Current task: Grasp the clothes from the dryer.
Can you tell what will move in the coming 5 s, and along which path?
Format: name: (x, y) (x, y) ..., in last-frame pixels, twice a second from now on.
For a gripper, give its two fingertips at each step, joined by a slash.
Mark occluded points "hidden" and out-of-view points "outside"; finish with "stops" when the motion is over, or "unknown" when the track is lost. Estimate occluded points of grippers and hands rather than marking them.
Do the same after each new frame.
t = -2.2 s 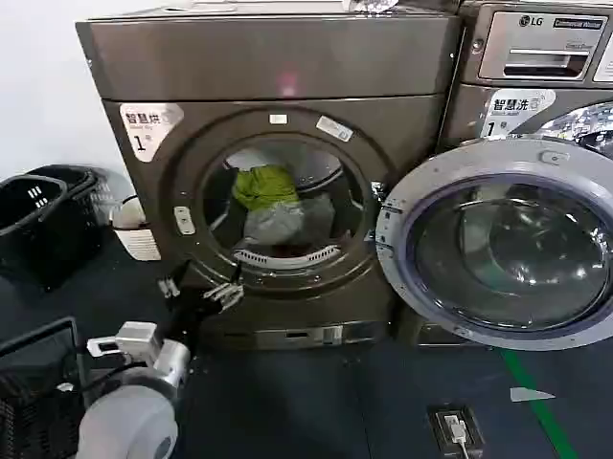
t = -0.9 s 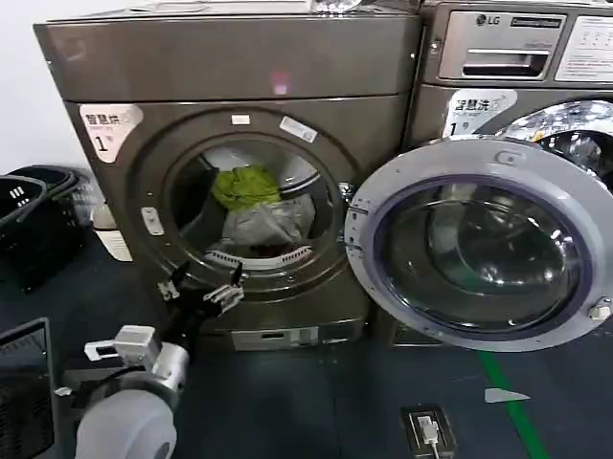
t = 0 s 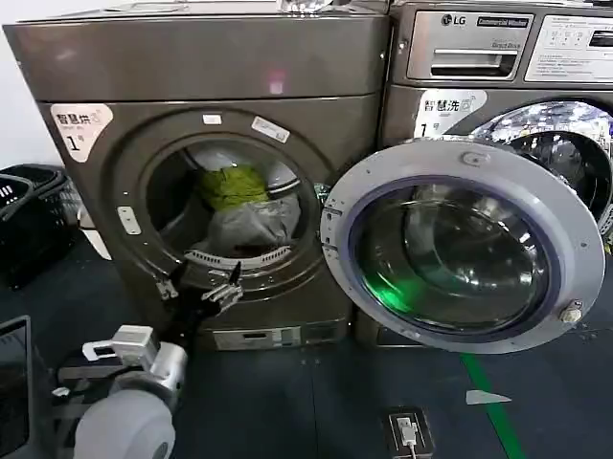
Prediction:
gray garment: (253, 225) (249, 233) (246, 244) (245, 256) (246, 268) (250, 281) stops
robot's left gripper: (193, 260)/(235, 260) (194, 262)/(235, 263) (195, 262)/(236, 262) (195, 263)/(236, 264) (194, 262)/(235, 263) (195, 261)/(236, 261) (210, 252)/(248, 252) (219, 226)/(253, 225) (228, 201)/(258, 201) (238, 189)/(265, 192) (270, 195)/(282, 220)

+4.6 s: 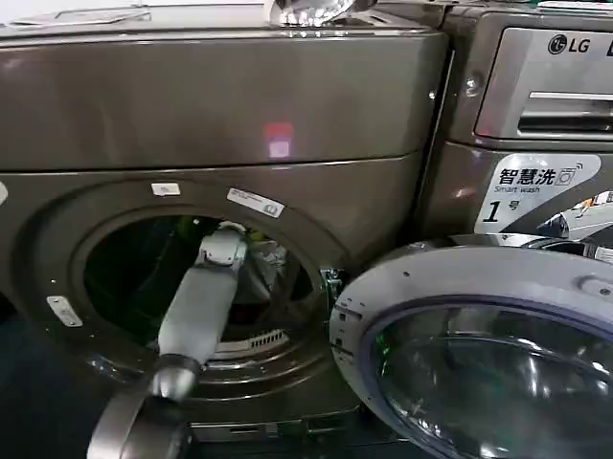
robot's left gripper: (240, 189)/(267, 195) (271, 202)/(277, 228) (257, 246)/(250, 271) (250, 267)/(243, 292) (254, 287)/(249, 312) (258, 299)/(255, 311) (259, 305)/(259, 305) (260, 305)/(260, 305) (260, 302)/(260, 302) (261, 299)/(261, 299) (273, 287)/(273, 287)

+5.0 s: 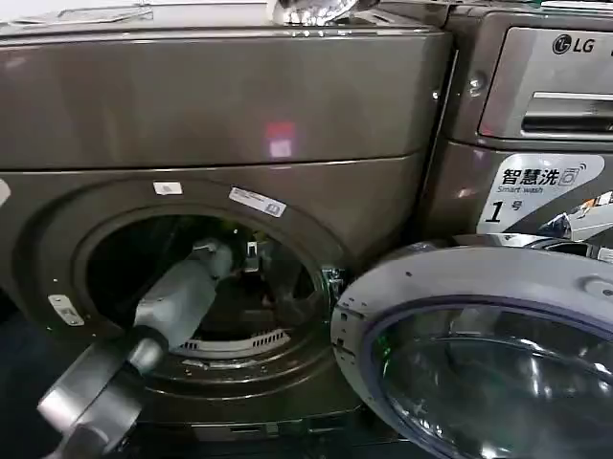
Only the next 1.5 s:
robot's left gripper: (273, 287)/(273, 287) (278, 245)/(278, 245) (256, 213)/(256, 213) (247, 205)/(247, 205)

